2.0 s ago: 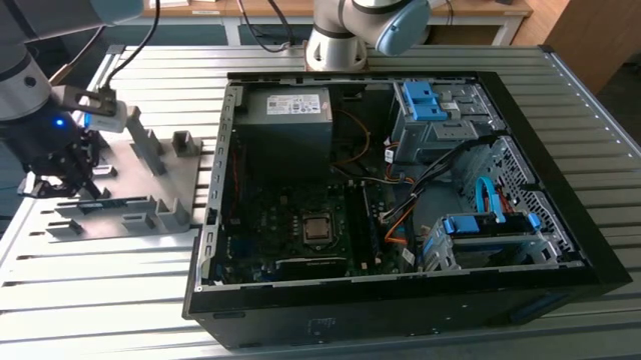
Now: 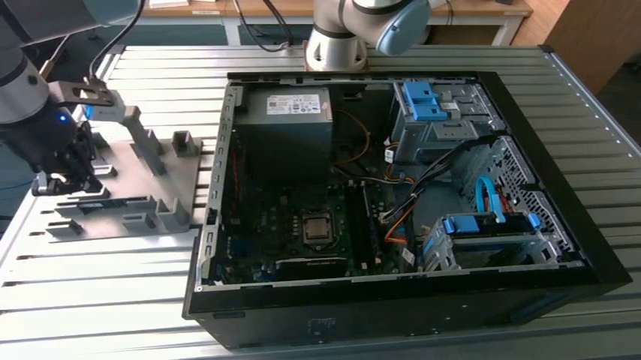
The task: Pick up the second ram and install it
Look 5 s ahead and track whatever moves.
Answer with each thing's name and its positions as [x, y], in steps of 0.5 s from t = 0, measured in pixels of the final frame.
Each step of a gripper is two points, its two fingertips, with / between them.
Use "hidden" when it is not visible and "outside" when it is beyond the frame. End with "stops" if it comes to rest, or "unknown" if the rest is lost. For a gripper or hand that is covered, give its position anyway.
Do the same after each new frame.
gripper: [95, 191]/[95, 192] [95, 192]/[95, 192] [95, 192]/[95, 192] [95, 193]/[95, 193] [95, 192]/[95, 193] [97, 186]/[92, 200] [97, 184]/[92, 202] [97, 185]/[92, 203] [99, 188]/[94, 206] [102, 191]/[97, 209] [104, 195]/[100, 212]

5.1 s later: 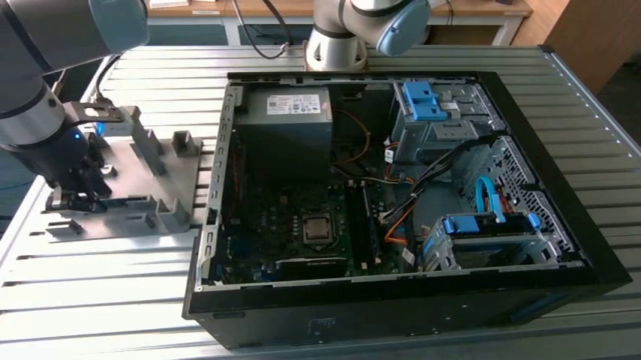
gripper: [105, 195]/[101, 212] [106, 196]/[102, 213] [106, 197]/[102, 213] [106, 197]/[102, 213] [105, 200]/[103, 210] [104, 204]/[104, 206] [105, 204]/[104, 206] [105, 204]/[104, 206] [105, 204]/[104, 206] [102, 201]/[101, 203] [99, 197]/[98, 199]

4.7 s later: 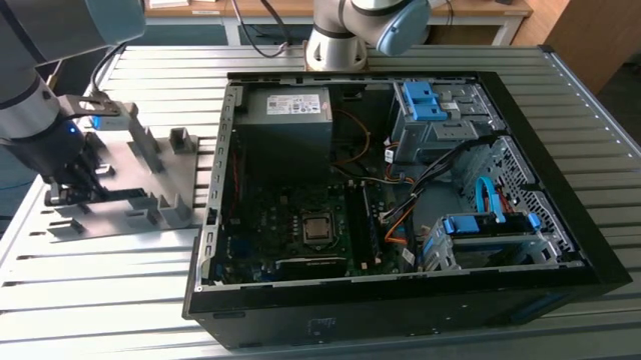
RAM stick: [99, 197] [98, 193] [96, 190] [95, 188] [93, 185] [91, 183] [89, 180] [87, 176] [85, 174] [82, 170] [81, 166]
gripper: [101, 199]/[100, 201] [98, 196]/[97, 198] [96, 193]/[96, 195] [94, 190]/[94, 192] [93, 188]/[92, 190] [91, 185]/[90, 187] [89, 183]/[89, 185] [87, 179]/[87, 181] [85, 176]/[84, 178] [82, 172]/[82, 175] [80, 169]/[80, 172]

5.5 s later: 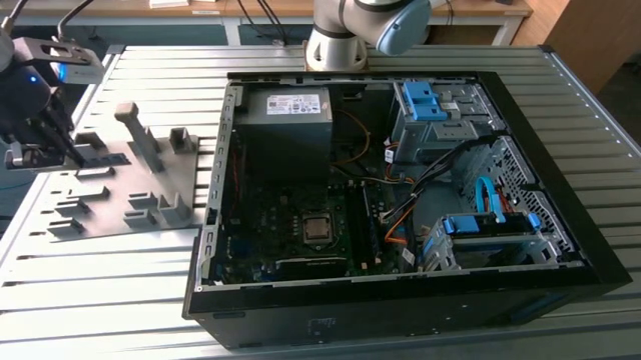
RAM stick: [78, 163] [74, 157] [71, 153] [67, 151] [64, 149] [60, 147] [58, 150] [57, 151] [55, 149] [52, 145] [49, 140]
gripper: [77, 166]/[77, 168] [73, 161]/[73, 163] [69, 155]/[68, 158] [65, 151]/[64, 153] [61, 146]/[60, 148] [58, 150]/[57, 153] [56, 154]/[55, 157] [57, 154]/[55, 156] [56, 153]/[55, 155] [52, 148]/[50, 150] [48, 144]/[46, 146]

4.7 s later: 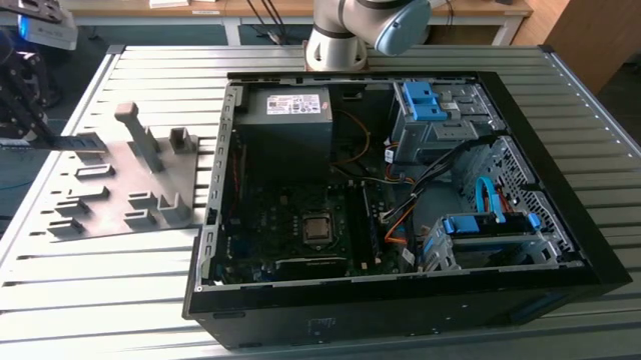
RAM stick: [51, 143] [48, 137] [44, 132] [40, 126] [37, 120] [36, 119] [35, 118] [48, 118] [64, 118] [80, 117] [93, 117]
gripper: [50, 146]/[48, 148] [46, 142]/[45, 144] [42, 138]/[41, 140] [37, 132]/[36, 134] [31, 125]/[30, 128] [29, 123]/[27, 125] [30, 122]/[28, 125] [45, 122]/[43, 124] [64, 122]/[62, 124] [80, 121]/[79, 123] [94, 121]/[92, 123]

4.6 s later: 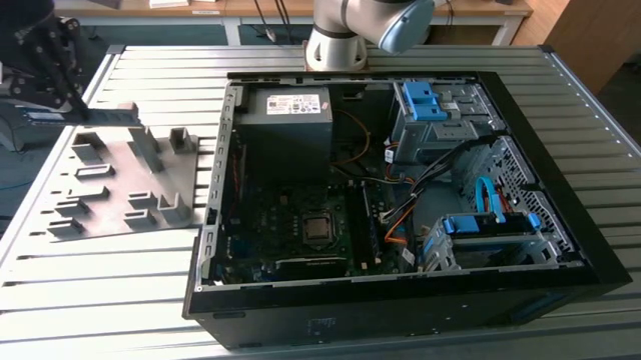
RAM stick: [83, 117] [96, 117] [109, 116] [122, 116] [134, 116] [144, 115] [156, 115] [167, 115] [176, 114] [186, 114] [196, 114]
gripper: [83, 121]/[82, 123] [96, 121]/[95, 123] [109, 120]/[108, 123] [122, 120]/[121, 122] [133, 120]/[132, 122] [145, 119]/[144, 122] [154, 119]/[153, 121] [165, 119]/[164, 121] [176, 118]/[175, 121] [186, 118]/[185, 120] [195, 118]/[194, 120]

